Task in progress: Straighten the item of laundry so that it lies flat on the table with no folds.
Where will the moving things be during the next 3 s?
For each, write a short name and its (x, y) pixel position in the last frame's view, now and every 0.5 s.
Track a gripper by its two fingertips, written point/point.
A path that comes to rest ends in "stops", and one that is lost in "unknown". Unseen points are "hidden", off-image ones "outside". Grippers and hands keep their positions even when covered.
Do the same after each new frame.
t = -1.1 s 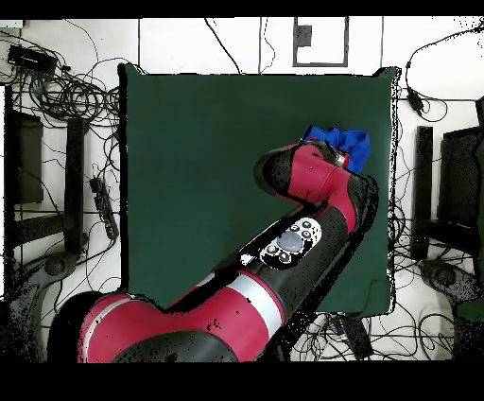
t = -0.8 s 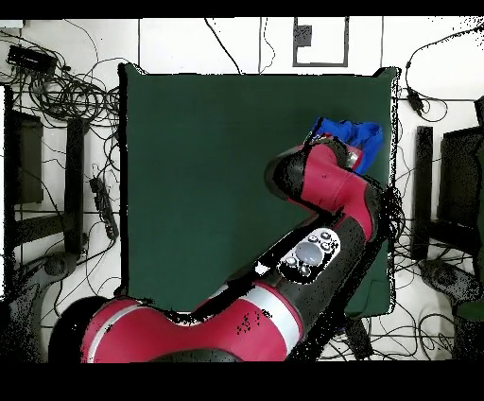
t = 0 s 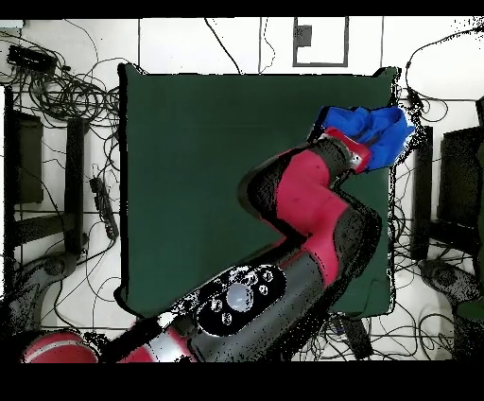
blue garment: (365, 138) (306, 135) (301, 146) (297, 155) (287, 160) (279, 154) (277, 143)
gripper: (376, 132)/(376, 132) (320, 127)/(320, 127) (314, 144)/(314, 144) (313, 156)/(314, 157) (307, 168)/(307, 169) (296, 151)/(296, 152) (289, 134)/(289, 134)

